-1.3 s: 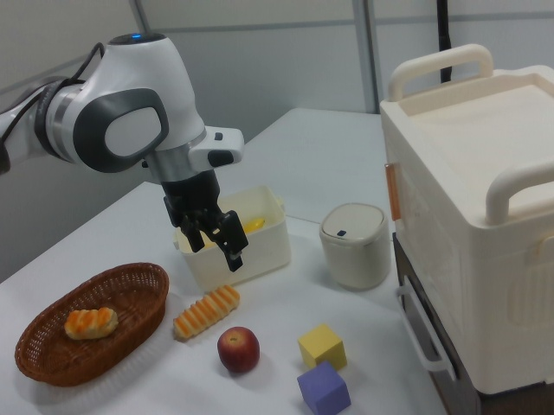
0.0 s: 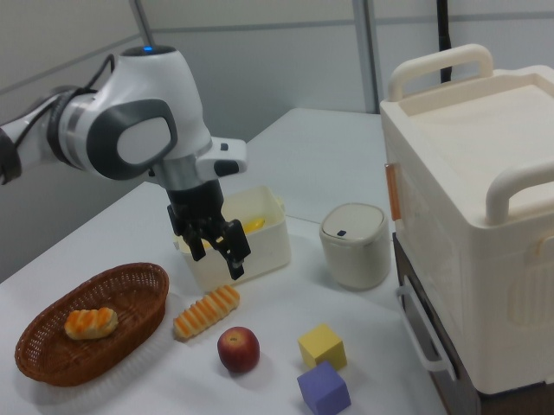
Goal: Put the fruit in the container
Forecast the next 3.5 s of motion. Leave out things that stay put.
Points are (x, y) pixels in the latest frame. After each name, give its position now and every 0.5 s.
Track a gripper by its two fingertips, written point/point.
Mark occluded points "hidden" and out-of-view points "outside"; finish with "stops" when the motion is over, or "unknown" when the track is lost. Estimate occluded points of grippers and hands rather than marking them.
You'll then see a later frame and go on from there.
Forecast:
red apple: (238, 349) (238, 349) (236, 328) (232, 293) (228, 258) (213, 222) (202, 200) hidden
yellow banana: (230, 236) (230, 236) (230, 236) (230, 236) (230, 236) (230, 236) (225, 239) (213, 246)
gripper: (238, 276)/(203, 260) (245, 317)/(211, 302) (249, 348)/(215, 334) (250, 357)/(219, 347) (248, 281)/(218, 276) (220, 200)/(191, 200) (221, 202)/(187, 202) (240, 223)/(206, 220)

